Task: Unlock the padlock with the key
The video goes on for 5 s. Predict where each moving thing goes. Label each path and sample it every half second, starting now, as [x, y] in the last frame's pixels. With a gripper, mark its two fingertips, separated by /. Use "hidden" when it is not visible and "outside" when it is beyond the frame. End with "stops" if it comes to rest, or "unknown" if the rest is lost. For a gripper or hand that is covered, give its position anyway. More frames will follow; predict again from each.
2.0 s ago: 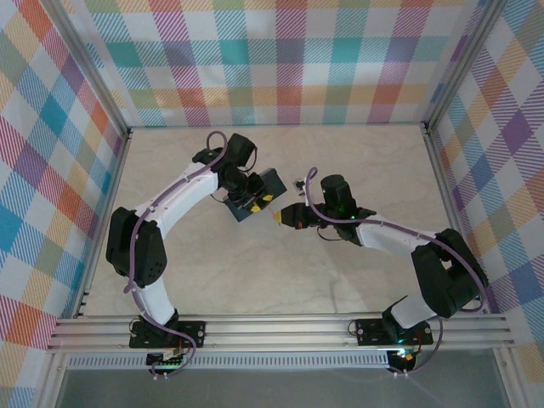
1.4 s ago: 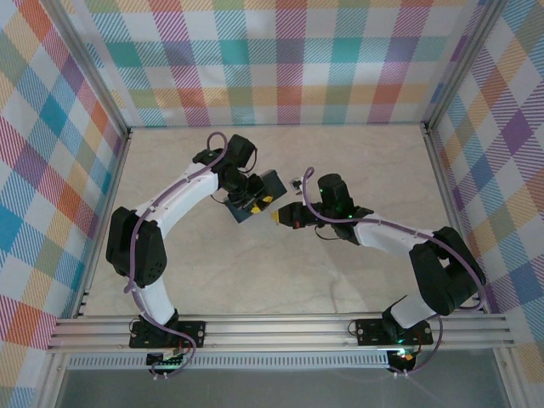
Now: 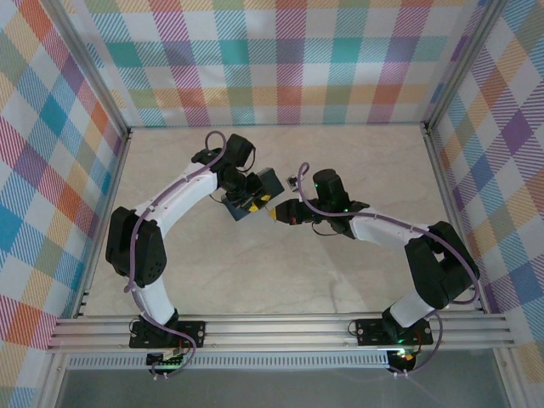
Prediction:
blue painted tin box: [252, 195] [250, 193] [249, 193] [248, 198] [240, 199] stops
small silver keys on a ring: [269, 212] [267, 210] [265, 209] [264, 212] [273, 223] [271, 216] [267, 209] [267, 207] [267, 206] stops
robot's left gripper: [260, 206]/[266, 200] [258, 205]/[265, 200] [256, 205]/[263, 200] [256, 210]/[263, 205] [248, 209]/[254, 202] [250, 206]/[255, 199] stops
robot's right gripper: [271, 214]/[271, 214] [269, 213]/[269, 213] [269, 212]/[269, 212] [264, 205]/[264, 205] [276, 218]/[276, 218] [274, 210]/[274, 210] [272, 202]/[272, 202] [273, 202]/[273, 202] [272, 202]/[272, 202] [272, 201]/[272, 201] [271, 197]/[271, 197]

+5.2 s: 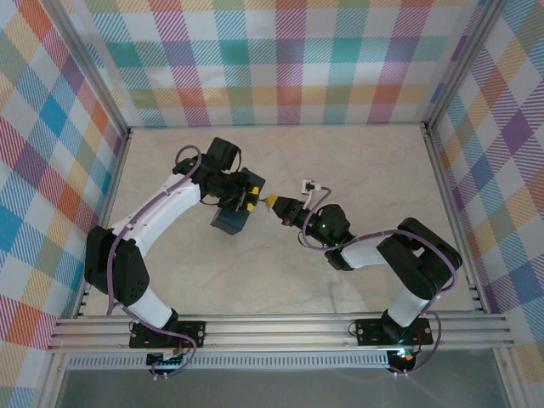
blue painted tin box: [238, 201] [237, 199] [236, 198] [231, 192] [228, 196] [239, 194] [244, 193] [245, 193] [245, 193] [244, 188] [249, 186]
small silver keys on a ring: [265, 201] [263, 201] [260, 200] [255, 201] [251, 206] [256, 207] [259, 206] [259, 205] [259, 205] [259, 201] [263, 201]
robot's left gripper: [252, 204]/[255, 195] [251, 203]/[254, 195] [252, 202]/[255, 193] [246, 198]/[250, 190] [241, 207]/[246, 200] [248, 205]/[254, 199] [251, 202]/[257, 196] [251, 202]/[258, 196] [252, 202]/[259, 197] [252, 199]/[258, 193] [256, 198]/[262, 192]
robot's right gripper: [270, 197]/[270, 197] [267, 197]/[267, 197] [263, 197]/[263, 197] [261, 200]/[265, 201] [259, 205]/[265, 202] [263, 220]/[268, 208] [256, 217]/[260, 205] [258, 208]/[262, 200] [258, 208]/[260, 202] [260, 200]/[261, 199] [263, 202]/[273, 196]

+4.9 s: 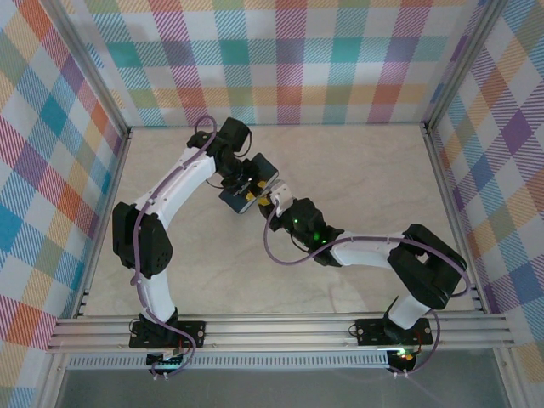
blue painted tin box: [249, 184] [251, 196] [252, 195] [251, 190] [257, 215] [266, 216] [267, 214] stops
small black padlock: [256, 190] [257, 201] [258, 200] [258, 198] [270, 210] [275, 212] [274, 210] stops
small silver keys on a ring: [263, 199] [264, 207] [264, 207] [264, 210] [276, 218] [281, 218] [281, 216] stops
robot's left gripper: [255, 194]/[261, 188] [257, 205]/[263, 200] [259, 204]/[265, 198] [258, 203]/[265, 197] [241, 203]/[253, 194] [240, 199]/[254, 193] [245, 199]/[257, 193] stops
robot's right gripper: [262, 198]/[266, 195] [272, 197]/[283, 195] [262, 203]/[272, 202] [260, 201]/[261, 201] [267, 208]/[268, 208] [270, 210]/[271, 209] [276, 204]/[276, 204] [270, 198]/[275, 203] [277, 190]/[288, 189] [266, 211]/[276, 198] [272, 208]/[280, 197]

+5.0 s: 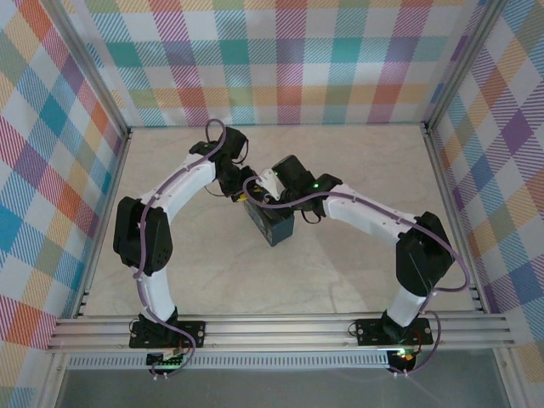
blue painted tin box: [268, 212] [268, 212] [269, 212] [269, 212] [267, 213] [264, 215] [264, 215] [264, 214] [261, 213] [256, 212] [252, 211]
small black padlock: [274, 206] [277, 206] [278, 206] [277, 206] [278, 205] [275, 204] [274, 204] [274, 203] [270, 203] [265, 201] [261, 200]
small silver keys on a ring: [281, 212] [284, 212] [285, 212] [284, 212] [284, 211] [280, 212] [279, 212] [280, 211] [276, 211] [269, 209] [265, 209]
robot's left gripper: [247, 197]/[258, 191] [247, 197]/[258, 191] [247, 197]/[258, 191] [247, 197]/[258, 191] [247, 197]/[258, 192] [247, 199]/[258, 193] [248, 198]/[257, 192] [246, 200]/[258, 192] [234, 192]/[245, 183] [236, 190]/[246, 182] [232, 188]/[242, 180]
robot's right gripper: [271, 208]/[279, 197] [276, 203]/[279, 201] [273, 204]/[283, 196] [274, 209]/[282, 198] [275, 205]/[280, 201] [270, 207]/[275, 205] [269, 205]/[274, 204] [270, 207]/[274, 204] [265, 205]/[269, 203] [260, 204]/[264, 203] [254, 202]/[258, 201]

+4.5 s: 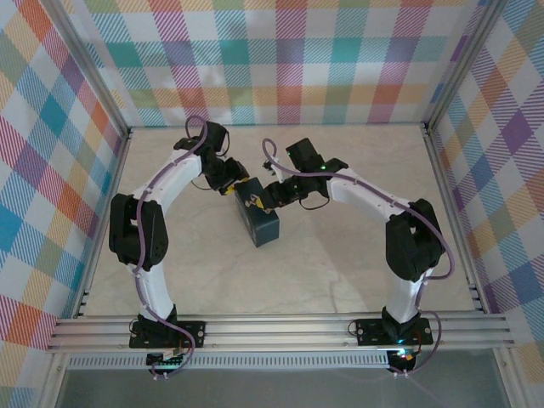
blue painted tin box: [256, 212] [252, 211] [248, 211] [245, 210] [245, 209] [241, 209] [245, 214] stops
small black padlock: [265, 201] [261, 200] [257, 199] [252, 199] [251, 196] [245, 194] [246, 196] [274, 194] [307, 205] [312, 227] [314, 235]
small silver keys on a ring: [269, 209] [265, 209] [261, 209] [257, 208] [256, 206] [250, 205] [250, 204] [275, 203] [310, 214] [317, 237] [320, 246]
robot's left gripper: [235, 189]/[246, 182] [232, 188]/[242, 180] [230, 189]/[239, 181] [230, 193]/[240, 184] [231, 194]/[239, 185] [226, 193]/[235, 184] [227, 191]/[237, 180] [214, 189]/[224, 178] [207, 190]/[218, 179] [206, 192]/[217, 181] [197, 200]/[207, 189]
robot's right gripper: [259, 204]/[264, 202] [254, 202]/[258, 201] [250, 199]/[255, 201] [249, 199]/[253, 202] [247, 199]/[252, 199] [240, 197]/[244, 199] [236, 197]/[239, 199] [266, 183]/[270, 185] [307, 214]/[319, 218] [254, 202]/[280, 198] [231, 220]/[261, 215]

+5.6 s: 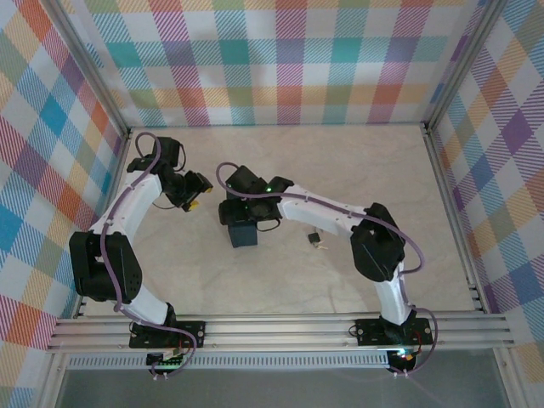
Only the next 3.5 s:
blue painted tin box: [241, 213] [259, 213] [265, 208] [263, 206] [261, 206] [255, 207] stops
robot's left gripper: [197, 202]/[208, 191] [195, 201]/[206, 190] [202, 194]/[213, 184] [221, 197]/[234, 189] [219, 193]/[232, 185] [220, 193]/[233, 185] [216, 193]/[231, 186] [179, 209]/[208, 209]
robot's right gripper: [227, 217]/[257, 213] [249, 222]/[271, 224] [253, 212]/[276, 216] [262, 210]/[286, 208] [261, 211]/[284, 210] [258, 207]/[279, 211] [277, 195]/[298, 200] [358, 191]/[386, 193]

